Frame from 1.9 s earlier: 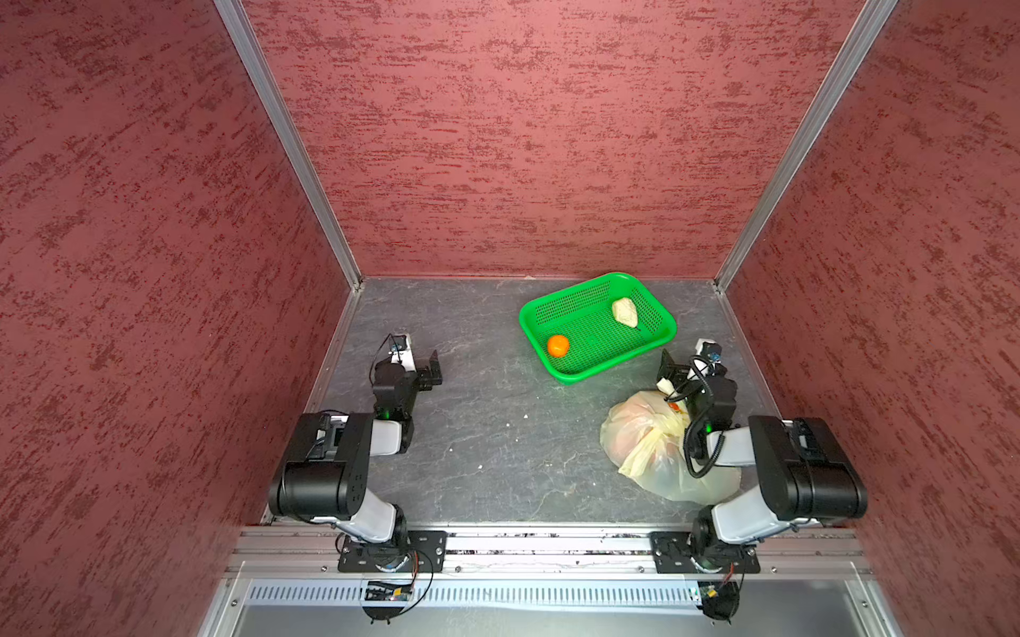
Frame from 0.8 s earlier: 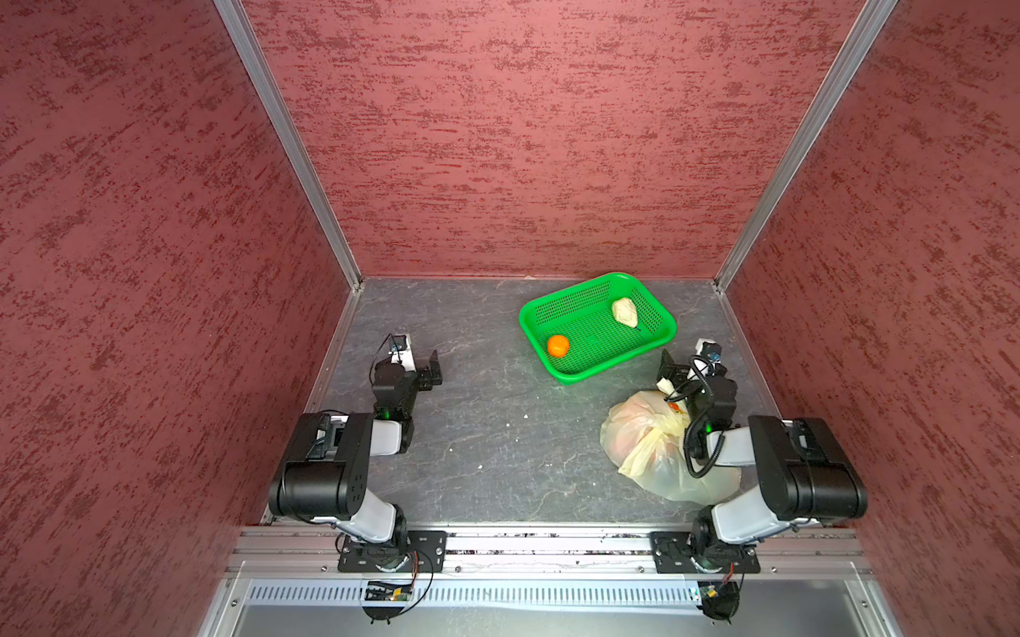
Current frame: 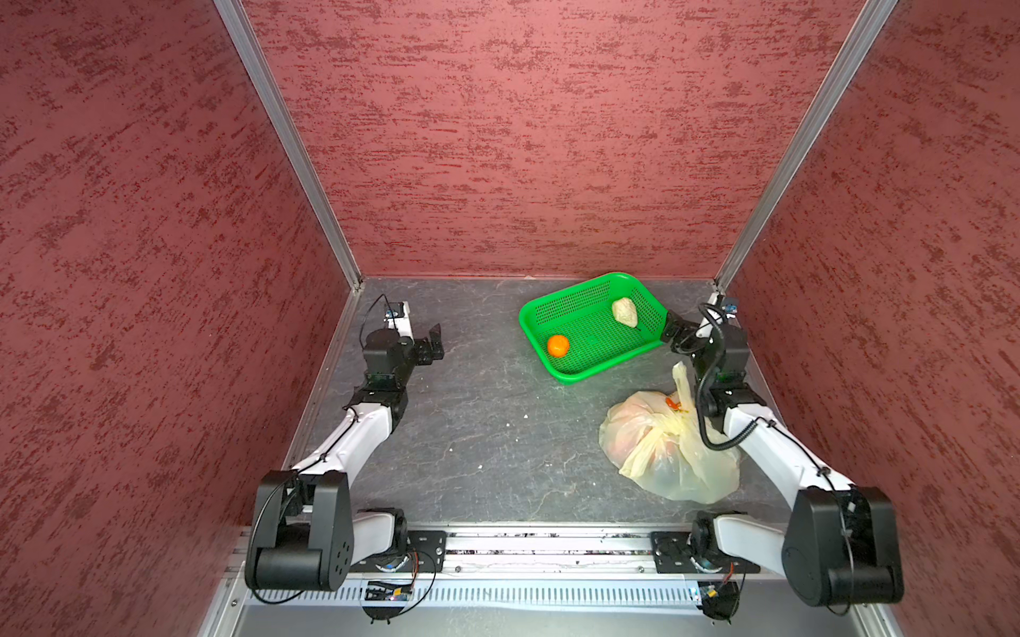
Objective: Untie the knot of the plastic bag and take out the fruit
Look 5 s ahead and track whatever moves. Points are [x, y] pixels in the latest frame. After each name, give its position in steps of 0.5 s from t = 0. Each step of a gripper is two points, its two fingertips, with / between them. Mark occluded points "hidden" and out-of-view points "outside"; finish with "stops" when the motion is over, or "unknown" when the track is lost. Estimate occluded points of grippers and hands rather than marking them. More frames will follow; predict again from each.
green plastic basket: [598, 326] [598, 326] [590, 324] [572, 316] [558, 311] [556, 313] [561, 321] [592, 317] [610, 316] stops
round orange fruit: [558, 346] [558, 346] [554, 344] [546, 341] [538, 338] [538, 341] [547, 354] [579, 356] [598, 357] stops
pale cream pear: [625, 312] [625, 312] [617, 307] [596, 296] [580, 287] [575, 288] [560, 295] [576, 297] [586, 298] hidden hidden
robot's left gripper: [400, 328]/[439, 327] [432, 329]/[469, 328] [439, 340]/[475, 339] [437, 349]/[473, 347] [438, 351]/[474, 348] [438, 355]/[474, 351] [438, 355]/[474, 351] [438, 355]/[474, 351] [438, 353]/[474, 350] [444, 353]/[479, 349] [449, 354]/[482, 349]
robot's right gripper: [670, 312]/[709, 322] [644, 326]/[676, 346] [629, 327]/[658, 346] [603, 294]/[631, 309] [592, 317]/[620, 327] [592, 324]/[607, 328] [603, 325]/[609, 327] [637, 320]/[643, 320] [645, 301]/[668, 302] [559, 300]/[587, 301] [564, 314]/[579, 314]

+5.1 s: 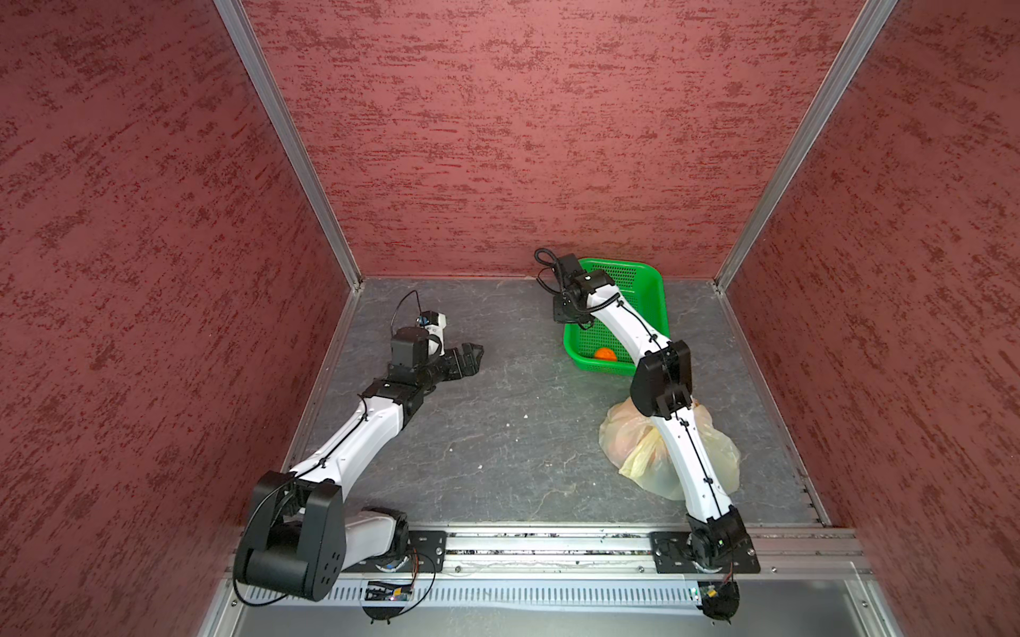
green plastic basket: [615, 315] [636, 315] [681, 317] [685, 316] stops
round orange fruit: [606, 357] [628, 358] [668, 360] hidden hidden hidden [684, 357] stops
translucent yellowish plastic bag: [668, 444] [668, 444] [668, 444] [668, 444] [668, 444] [665, 445] [658, 447] [608, 436] [534, 428] stops
robot's left gripper: [450, 354]/[482, 349] [450, 353]/[482, 348] [449, 353]/[482, 348] [449, 354]/[481, 349] [454, 354]/[486, 349] [468, 359]/[501, 357] [470, 366]/[505, 366] [445, 395]/[482, 391] [423, 419]/[462, 411] [453, 409]/[492, 411] [491, 400]/[522, 411]
robot's right gripper: [567, 315]/[579, 315] [588, 326]/[592, 325] [631, 326]/[635, 325] [636, 322]/[654, 318] [627, 318]/[657, 315] [629, 411]/[660, 407] [631, 416]/[632, 415] [558, 403]/[559, 403] [483, 402]/[498, 396] [524, 371]/[555, 362] [549, 381]/[579, 375]

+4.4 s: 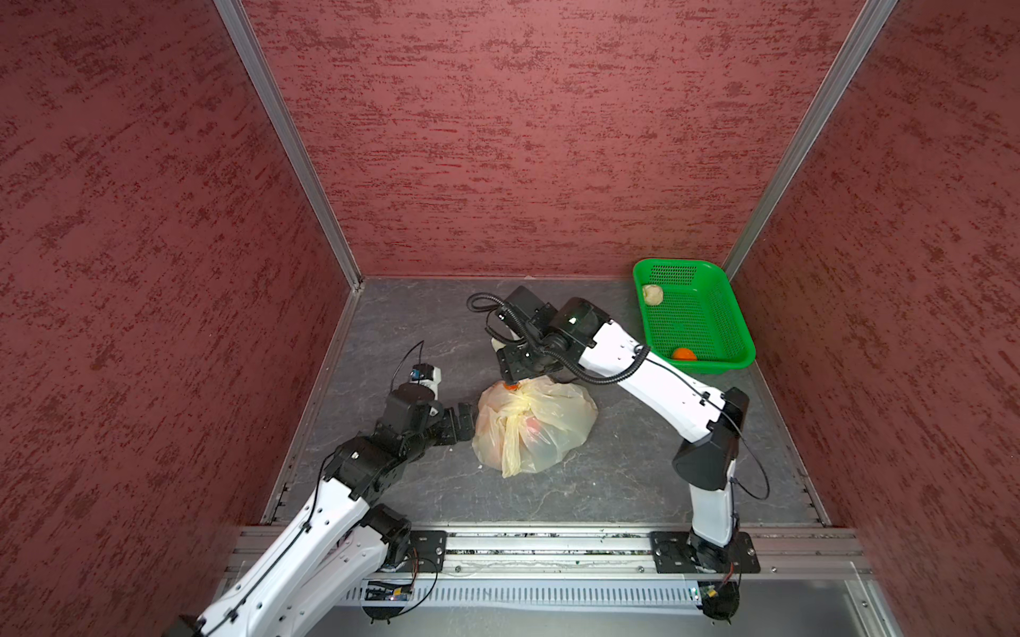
translucent yellowish plastic bag: [534, 425] [534, 425] [534, 425] [534, 425] [534, 424] [541, 424] [559, 426] [566, 426] stops
robot's left gripper: [438, 413]/[478, 410] [492, 401]/[524, 413] [490, 402]/[511, 411] [490, 407]/[510, 416] [499, 410]/[500, 411] [493, 400]/[494, 400] [485, 403]/[486, 403] [482, 404]/[486, 405] [488, 384]/[524, 395] [525, 407]/[553, 440] [538, 388]/[559, 418]
robot's right gripper: [505, 371]/[535, 362] [553, 377]/[583, 371] [541, 379]/[570, 373] [536, 380]/[565, 373] [526, 395]/[548, 389] [559, 388]/[560, 388] [638, 401]/[638, 401] [643, 404]/[643, 404] [634, 378]/[657, 385] [633, 374]/[662, 380] [637, 375]/[667, 381]

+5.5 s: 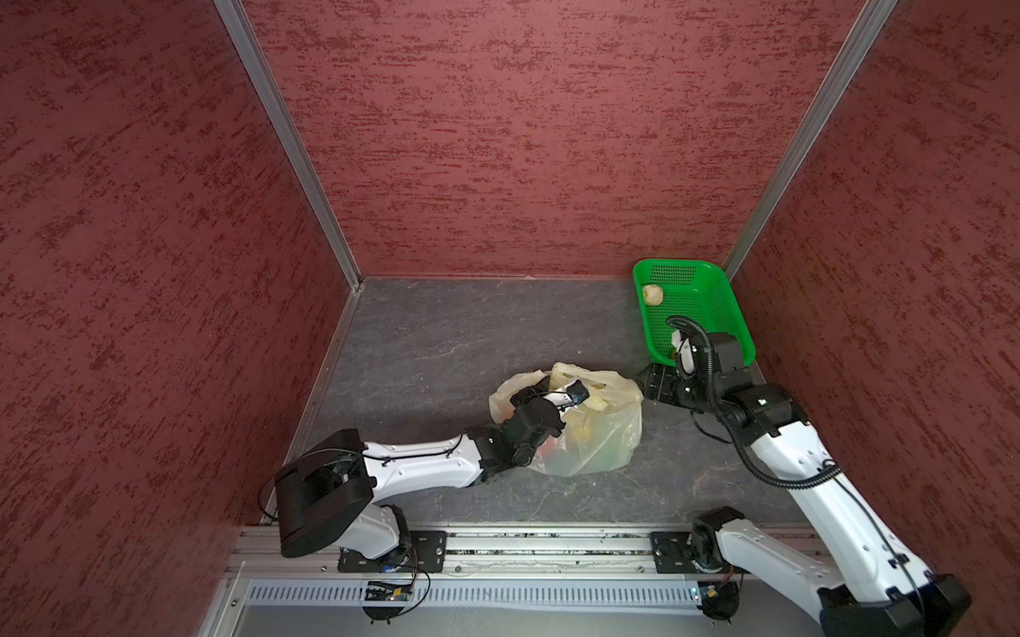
robot's left gripper: [548, 377]/[558, 388] [528, 372]/[529, 372] [516, 383]/[516, 383] [504, 385]/[505, 386] [502, 394]/[502, 395] [509, 381]/[509, 382] [512, 372]/[512, 373] [509, 374]/[510, 374] [505, 372]/[506, 372] [476, 372]/[511, 388] [476, 358]/[516, 375]
robot's right gripper: [636, 378]/[666, 384] [609, 380]/[638, 381] [580, 364]/[614, 358] [637, 362]/[637, 362] [649, 422]/[650, 423] [631, 408]/[656, 415] [606, 325]/[638, 325] [552, 365]/[583, 345] [559, 385]/[580, 368] [559, 353]/[560, 352] [560, 344]/[560, 343]

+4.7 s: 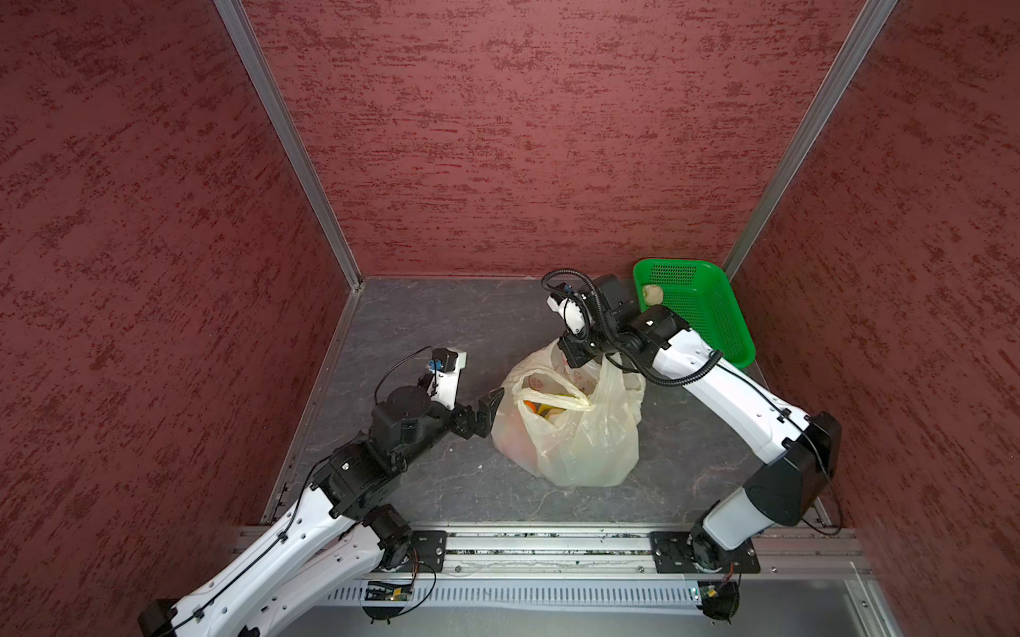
translucent yellowish plastic bag: [569, 417] [567, 415] [563, 411] [550, 404] [549, 403] [548, 403] [547, 401] [544, 400] [535, 404] [527, 413] [522, 417]
yellow banana: [551, 411] [554, 405] [554, 397] [543, 385] [543, 385] [543, 385] [543, 385] [541, 386] [531, 388] [518, 395] [515, 396]
robot's left gripper: [463, 373]/[503, 391] [509, 357]/[545, 376] [500, 378]/[529, 386] [453, 373]/[485, 373] [476, 352]/[515, 366] [490, 343]/[524, 363] [492, 328]/[524, 353] [503, 341]/[504, 341] [494, 363]/[494, 363] [491, 371]/[492, 371] [485, 373]/[486, 373]
robot's right gripper: [560, 345]/[560, 345] [558, 341]/[559, 341] [557, 339]/[557, 339] [554, 339]/[555, 339] [548, 338]/[549, 337] [546, 339]/[546, 338] [545, 335]/[545, 335] [542, 337]/[544, 336] [523, 339]/[548, 324] [512, 380]/[540, 369] [548, 405]/[580, 394]

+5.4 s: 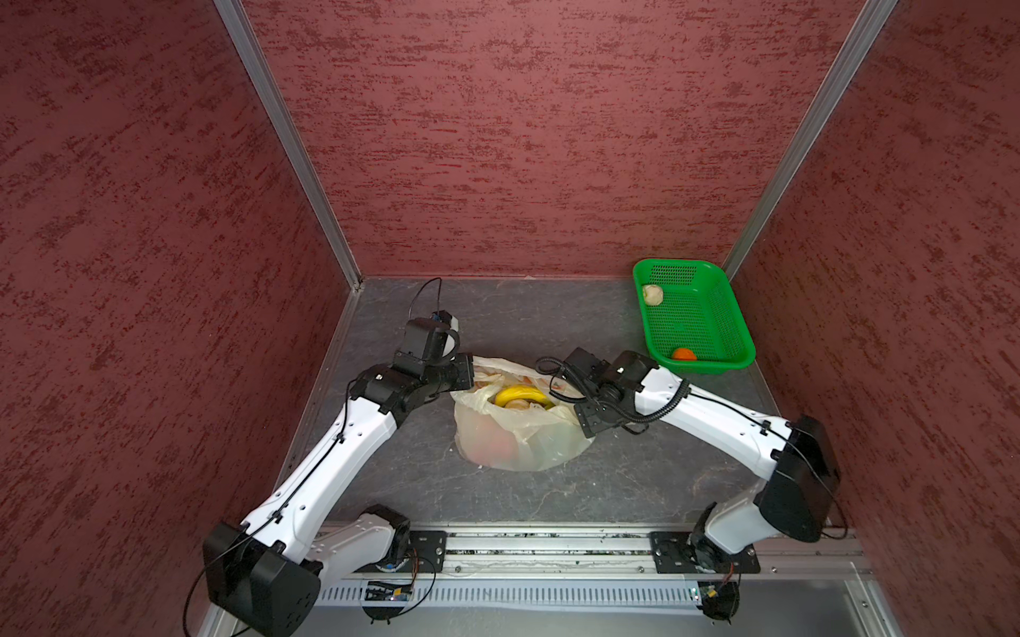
translucent yellowish plastic bag: [521, 416] [528, 416] [526, 416] [540, 395] [540, 391] [545, 399] [551, 410] [556, 420] [553, 414] [550, 412] [551, 427]
yellow banana: [521, 395] [520, 395] [521, 398] [535, 379] [543, 372] [551, 375] [557, 380] [564, 385] [554, 384] [548, 385] [558, 392]
robot's left gripper: [470, 367]/[471, 367] [490, 375]/[491, 376] [494, 375]/[495, 375] [502, 375]/[503, 375] [510, 357]/[510, 357] [509, 358]/[510, 358] [529, 390]/[530, 390] [529, 414]/[529, 414] [528, 398]/[528, 398] [521, 388]/[521, 388] [518, 383]/[519, 383]
robot's right gripper: [591, 423]/[624, 410] [541, 386]/[573, 378] [515, 382]/[536, 382] [568, 331]/[600, 340] [553, 374]/[589, 373] [559, 437]/[597, 427] [531, 411]/[570, 405] [565, 357]/[602, 367] [549, 381]/[587, 381] [539, 420]/[576, 409] [539, 479]/[574, 458]

